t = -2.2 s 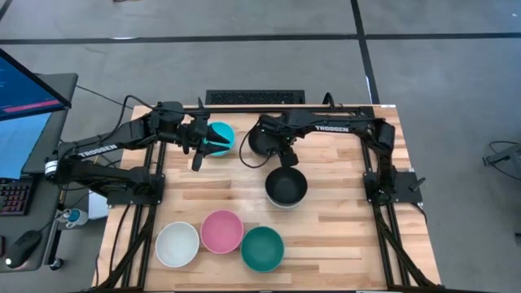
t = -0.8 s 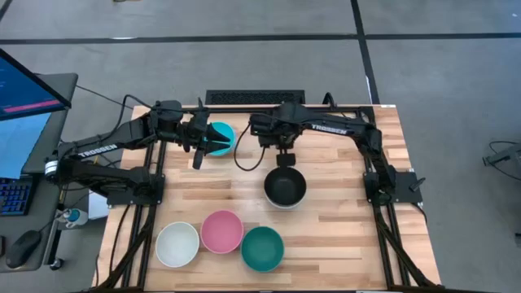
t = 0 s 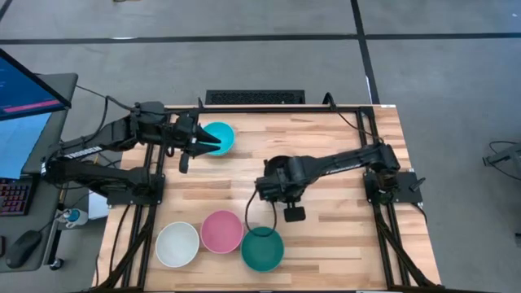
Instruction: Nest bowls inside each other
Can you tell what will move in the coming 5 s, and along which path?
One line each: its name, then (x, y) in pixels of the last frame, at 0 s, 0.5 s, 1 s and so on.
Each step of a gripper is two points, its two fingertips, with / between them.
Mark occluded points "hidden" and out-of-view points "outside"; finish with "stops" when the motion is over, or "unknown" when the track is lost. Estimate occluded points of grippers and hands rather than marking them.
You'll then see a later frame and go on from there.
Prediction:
turquoise bowl: (217, 138) (217, 138) (217, 138) (216, 138) (216, 138) (216, 135) (222, 135) (228, 138) (253, 139) (274, 154) (279, 169)
robot's left gripper: (221, 143)/(221, 148) (221, 142)/(221, 147) (229, 147)/(229, 151) (227, 148)/(229, 151) (228, 148)/(230, 150) (228, 146)/(228, 146) (230, 149)/(230, 149) (226, 147)/(226, 147) (260, 156)/(260, 156) (278, 168)/(278, 168) (280, 188)/(280, 188)
robot's right gripper: (288, 196)/(288, 195) (284, 201)/(283, 190) (269, 183)/(271, 170) (248, 137)/(253, 126) (246, 135)/(252, 124) (244, 136)/(249, 125) (258, 144)/(263, 133) (270, 156)/(274, 146) (302, 160)/(306, 149) (326, 173)/(329, 164) (329, 180)/(331, 173)

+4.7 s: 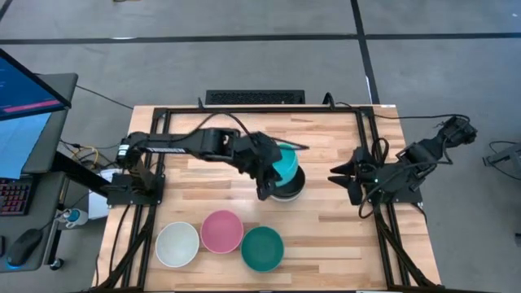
turquoise bowl: (278, 164) (280, 173) (281, 175) stops
robot's left gripper: (281, 178)/(281, 178) (282, 189)/(282, 189) (291, 183)/(292, 186) (287, 191)/(288, 194) (290, 193)/(290, 194) (290, 192)/(292, 196) (280, 190)/(281, 195) (255, 186)/(256, 191) (234, 175)/(236, 181) (244, 192)/(245, 198) (226, 183)/(227, 188)
robot's right gripper: (328, 178)/(330, 171) (328, 180)/(330, 174) (328, 181)/(330, 174) (328, 181)/(330, 174) (326, 182)/(329, 175) (326, 182)/(328, 175) (326, 182)/(328, 175) (326, 182)/(328, 175) (323, 183)/(325, 176) (306, 209)/(306, 202) (282, 236)/(283, 227)

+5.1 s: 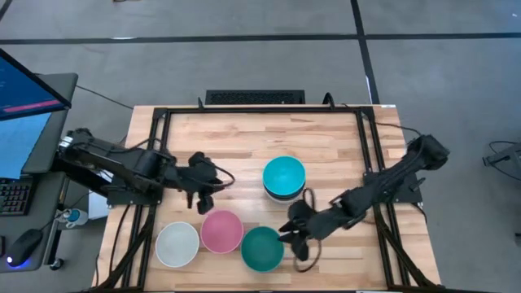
black bowl: (284, 180) (284, 179) (284, 178) (285, 176) (285, 174) (285, 172) stops
stack of black, white and blue bowls: (284, 185) (284, 184) (284, 182) (285, 181) (285, 179) (285, 177) stops
turquoise bowl: (284, 176) (284, 175) (284, 173) (285, 172) (285, 170) (285, 168) stops
dark green bowl: (262, 249) (262, 248) (262, 246) (263, 244) (263, 244) (264, 244) (262, 243) (260, 242) (270, 243) (278, 231) (285, 149)
pink bowl: (222, 232) (222, 232) (222, 232) (222, 232) (222, 232) (222, 232) (219, 229) (213, 224) (208, 219) (205, 215) (205, 215)
robot's left gripper: (223, 183)/(224, 188) (214, 174)/(215, 178) (215, 175)/(216, 180) (215, 175)/(216, 180) (215, 175)/(216, 180) (215, 175)/(216, 180) (215, 175)/(216, 180) (217, 175)/(218, 179) stops
robot's right gripper: (277, 238)/(279, 230) (265, 237)/(269, 229) (262, 237)/(266, 230) (266, 233)/(271, 226) (259, 228)/(264, 220) (265, 223)/(269, 215) (265, 225)/(269, 217) (266, 225)/(268, 220) (270, 225)/(270, 225) (287, 207)/(287, 207) (300, 134)/(300, 134)

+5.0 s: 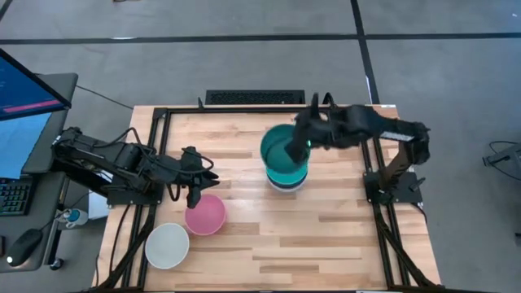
black bowl: (287, 169) (287, 169) (287, 173) (287, 176) (286, 180) stops
turquoise bowl: (287, 165) (287, 165) (288, 170) (288, 173) (287, 177) stops
dark green bowl: (285, 149) (286, 153) (289, 168) (288, 170) (287, 174) stops
robot's left gripper: (219, 178)/(220, 182) (219, 176)/(220, 181) (219, 174)/(220, 179) (220, 174)/(221, 179) (221, 176)/(221, 180) (220, 176)/(221, 180) (221, 190)/(222, 194) (229, 212)/(232, 215) (224, 214)/(226, 216) (225, 220)/(227, 222) (218, 212)/(221, 215)
robot's right gripper: (300, 134)/(300, 134) (298, 138)/(298, 138) (300, 150)/(300, 150) (295, 153)/(297, 151) (293, 166)/(296, 159) (300, 159)/(303, 153) (317, 165)/(319, 160) (322, 180)/(324, 173) (312, 189)/(314, 182) stops

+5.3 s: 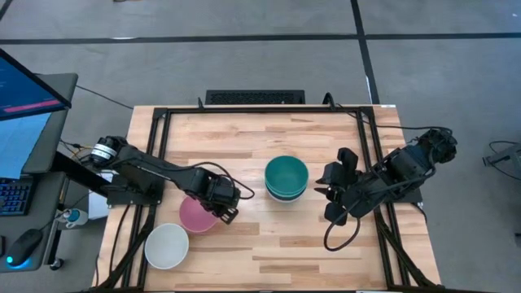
pink bowl: (199, 212) (198, 212) (196, 212) (196, 212) (198, 212) (200, 212) (206, 211) (211, 209) (217, 201) (223, 171) (249, 151)
robot's left gripper: (217, 209)/(220, 211) (219, 207)/(222, 209) (198, 205)/(201, 207) (216, 205)/(219, 207) (217, 201)/(220, 203) (212, 210)/(216, 212) (220, 208)/(226, 210) (228, 213)/(234, 215) (228, 214)/(228, 214) (231, 183)/(231, 183) (256, 160)/(256, 160)
robot's right gripper: (315, 189)/(317, 182) (317, 188)/(319, 181) (317, 188)/(319, 181) (319, 187)/(320, 180) (321, 186)/(323, 179) (321, 186)/(323, 179) (322, 186)/(323, 178) (322, 186)/(323, 178) (321, 183)/(322, 176) (321, 178)/(322, 171) (344, 145)/(347, 139)

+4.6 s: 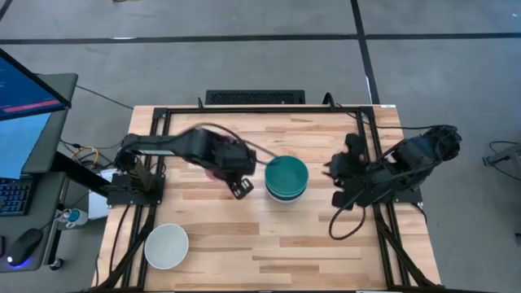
dark green bowl: (287, 175) (287, 175) (287, 175) (282, 172) (279, 170) stops
pink bowl: (224, 164) (255, 147) (272, 149) (275, 161) (275, 166) stops
robot's left gripper: (236, 175)/(236, 175) (267, 160)/(267, 160) (286, 162)/(286, 162) (284, 178)/(284, 178) (285, 182)/(287, 185) (292, 168)/(295, 173) (250, 141)/(253, 146) (223, 173)/(225, 179) (188, 189)/(190, 196) (171, 216)/(174, 221) (170, 217)/(172, 224)
robot's right gripper: (323, 173)/(324, 166) (349, 144)/(352, 138) (351, 147)/(354, 142) (350, 148)/(353, 144) (350, 148)/(353, 144) (348, 150)/(351, 145) (307, 178)/(307, 171) (269, 194)/(271, 188) stops

